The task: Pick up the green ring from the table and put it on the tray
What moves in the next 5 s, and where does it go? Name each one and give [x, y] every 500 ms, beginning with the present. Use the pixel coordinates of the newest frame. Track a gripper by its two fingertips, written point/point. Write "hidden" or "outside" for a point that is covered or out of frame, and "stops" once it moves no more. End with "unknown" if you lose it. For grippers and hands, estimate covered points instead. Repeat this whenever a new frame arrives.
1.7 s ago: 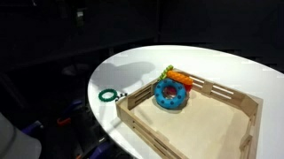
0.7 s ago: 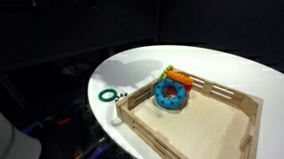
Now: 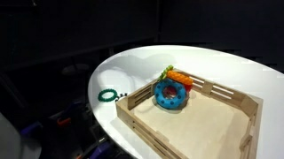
gripper: outside [118, 10]/[106, 10] [117, 28]/[105, 25] [117, 28]/[105, 25] [118, 38]/[106, 34] [112, 61]/[103, 54] [109, 69]/[101, 61] [109, 72]/[101, 63] [114, 79]/[105, 69] [116, 84]/[107, 75] [116, 85]/[108, 75]

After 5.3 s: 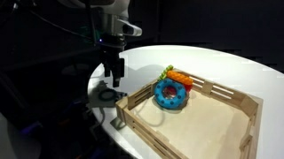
green ring: [108, 95] [108, 95] [108, 95] [108, 95] [108, 94] [111, 93] [113, 92] [115, 91] [118, 91] stops
gripper: [115, 87]/[108, 77] [113, 91]/[106, 82] [112, 93]/[104, 83] [112, 93]/[104, 83] [113, 92]/[105, 83] [116, 90]/[108, 81] [118, 90]/[110, 80] [120, 89]/[112, 80] [123, 90]/[116, 80] [124, 90]/[117, 79] [121, 88]/[114, 78]

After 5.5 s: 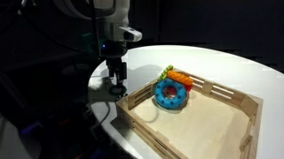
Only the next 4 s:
green ring: [118, 90] [119, 89] [119, 85] [123, 80] [132, 71] [150, 66] [157, 101] [166, 117] [167, 120]
gripper: [119, 87]/[112, 78] [120, 88]/[114, 80] [119, 84]/[117, 82] [121, 80]/[120, 79] [129, 70]/[127, 68] [147, 66]/[146, 64] [161, 64]/[157, 60] [160, 64]/[152, 55] [144, 66]/[136, 57]

